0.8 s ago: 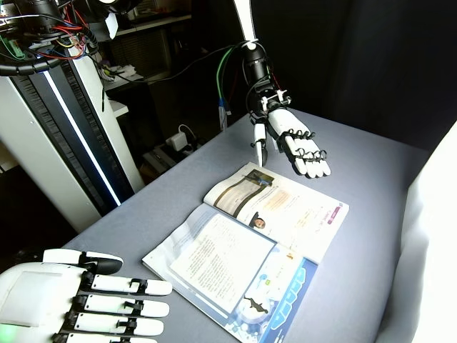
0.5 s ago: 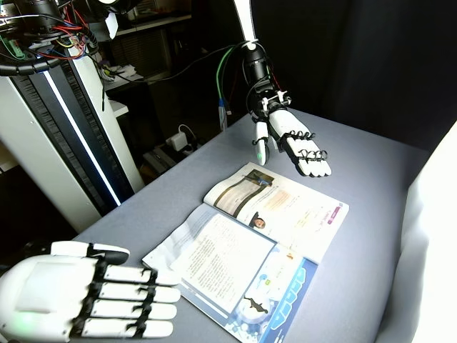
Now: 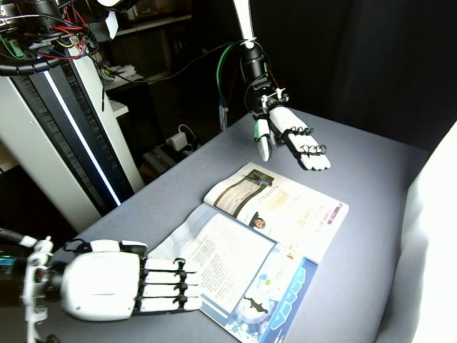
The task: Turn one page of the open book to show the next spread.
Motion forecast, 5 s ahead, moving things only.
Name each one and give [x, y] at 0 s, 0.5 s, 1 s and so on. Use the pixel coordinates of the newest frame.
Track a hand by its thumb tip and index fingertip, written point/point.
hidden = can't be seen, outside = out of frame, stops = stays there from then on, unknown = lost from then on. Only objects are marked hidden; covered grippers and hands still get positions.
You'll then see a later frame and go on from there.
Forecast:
book page with blue illustrated front: [233, 269] [234, 268] [249, 245] [263, 223] [271, 207] [251, 232] [239, 257] [233, 269] [233, 269] [245, 257] [261, 238]
left white robot hand: [146, 248]/[199, 267] [153, 248]/[203, 265] [179, 208]/[221, 211] [206, 169]/[238, 157] [218, 132]/[247, 107] [183, 116]/[219, 86] [161, 166]/[213, 154] [156, 220]/[213, 228] [155, 244]/[205, 260] [168, 236]/[217, 248] [190, 218]/[236, 222]

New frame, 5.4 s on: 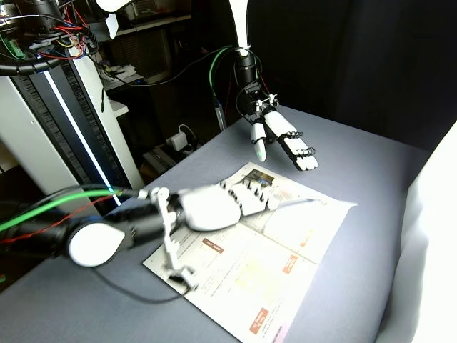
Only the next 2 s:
left white robot hand: [223, 190]/[259, 183] [205, 150]/[241, 131] [183, 131]/[227, 107] [148, 195]/[219, 191] [144, 230]/[197, 246]
right white robot hand: [262, 161]/[303, 169] [264, 162]/[304, 167] [266, 159]/[306, 162] [262, 147]/[308, 147] [255, 150]/[304, 154]

